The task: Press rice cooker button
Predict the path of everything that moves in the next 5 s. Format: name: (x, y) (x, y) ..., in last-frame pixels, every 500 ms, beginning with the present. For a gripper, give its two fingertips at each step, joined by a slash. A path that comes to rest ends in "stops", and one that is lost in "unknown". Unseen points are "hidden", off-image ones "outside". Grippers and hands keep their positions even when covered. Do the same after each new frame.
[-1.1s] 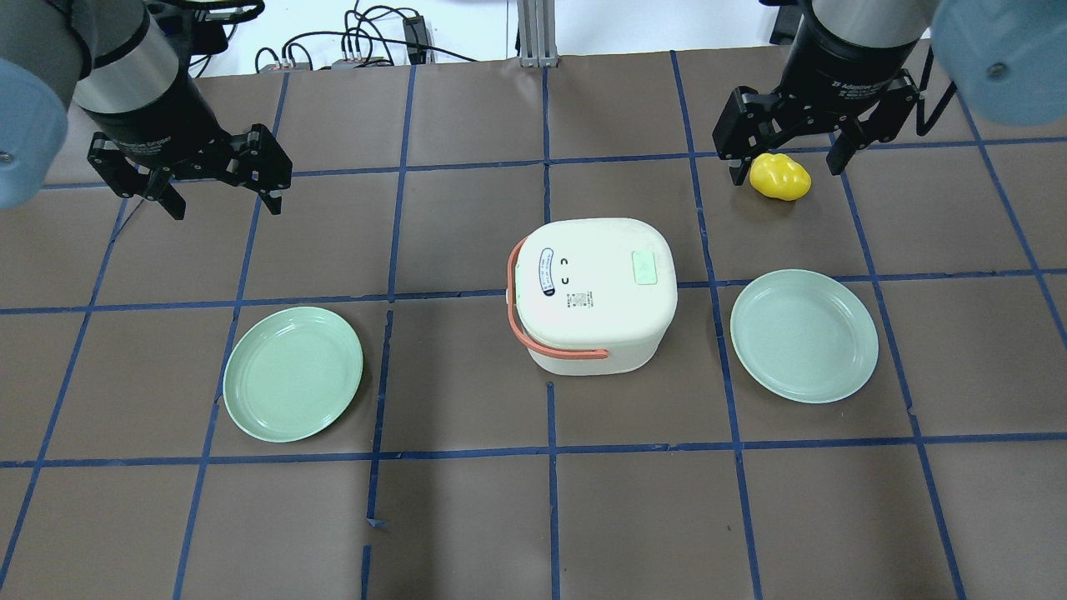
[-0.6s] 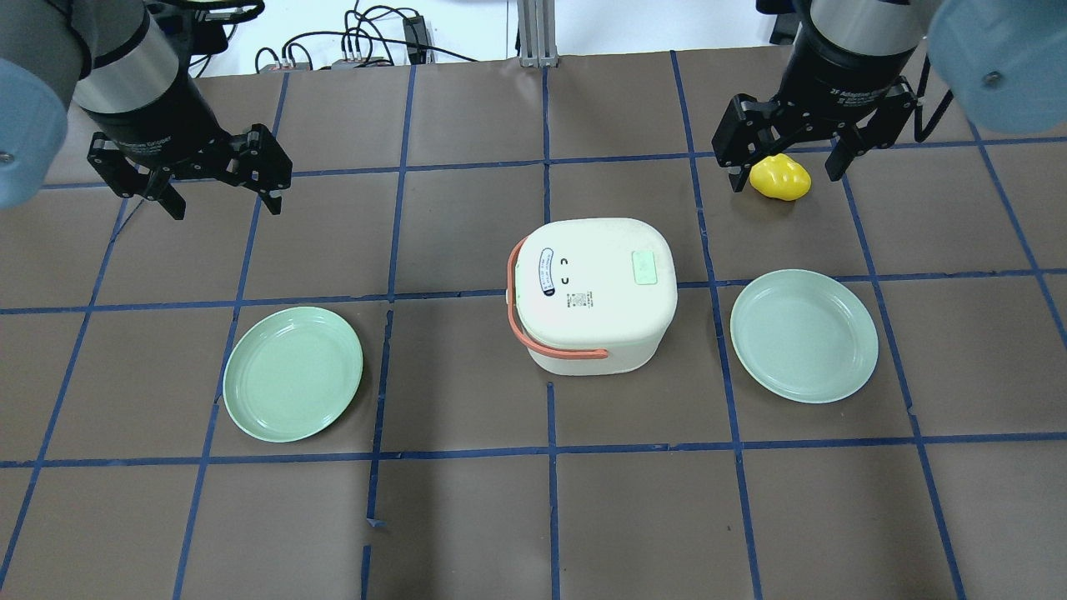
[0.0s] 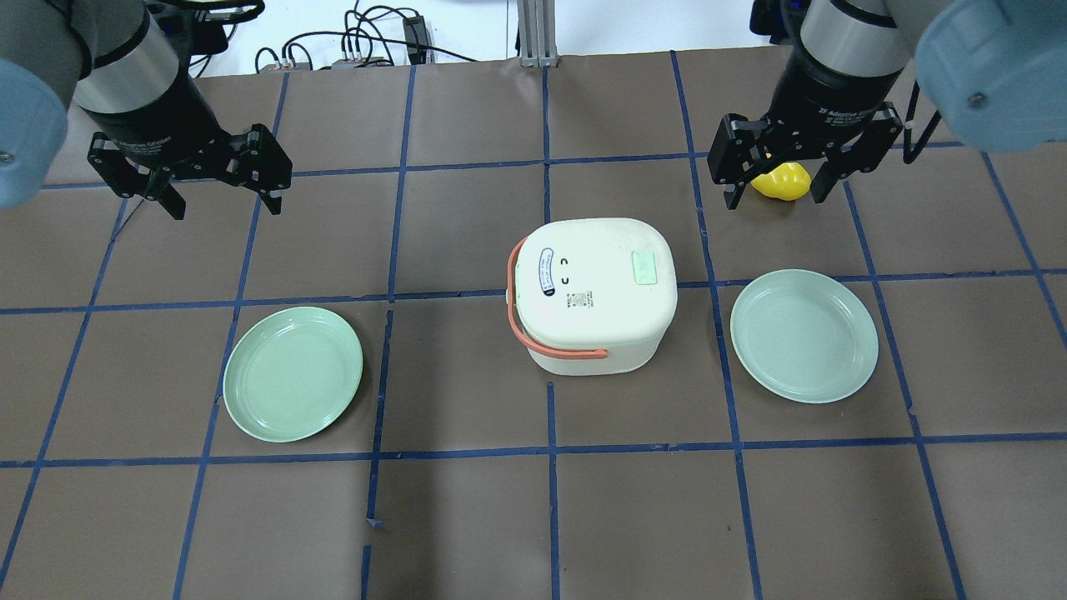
robot's right gripper: (711, 195)/(787, 189) (684, 222)/(703, 221) (654, 230)/(654, 230) (640, 242)/(640, 242) (632, 247)/(632, 247) (629, 250)/(630, 250) (628, 252)/(628, 252) (635, 228)/(635, 228) (682, 175)/(703, 172) (722, 166)/(796, 154) (718, 186)/(800, 174)

